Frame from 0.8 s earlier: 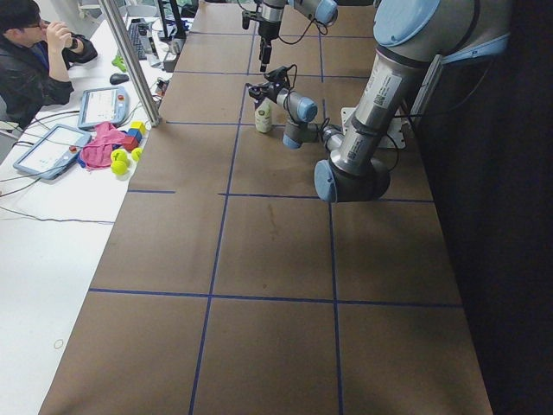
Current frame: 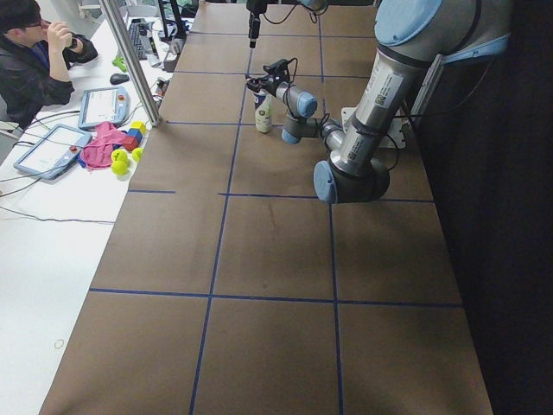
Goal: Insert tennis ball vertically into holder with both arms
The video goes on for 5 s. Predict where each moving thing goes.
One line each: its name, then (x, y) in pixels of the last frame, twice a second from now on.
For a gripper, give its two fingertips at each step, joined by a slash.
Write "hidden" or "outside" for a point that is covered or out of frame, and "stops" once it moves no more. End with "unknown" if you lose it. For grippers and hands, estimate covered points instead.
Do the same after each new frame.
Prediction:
robot's left gripper: (246, 77)/(262, 68) (244, 67)/(261, 60) (235, 70)/(252, 66) (215, 86)/(234, 85) (193, 118)/(214, 119) (177, 167)/(202, 162) (186, 244)/(201, 220) (233, 298)/(240, 269) (246, 292)/(251, 262) stops
robot's right gripper: (251, 48)/(250, 40) (246, 34)/(242, 25) (248, 13)/(241, 4) outside outside outside stops

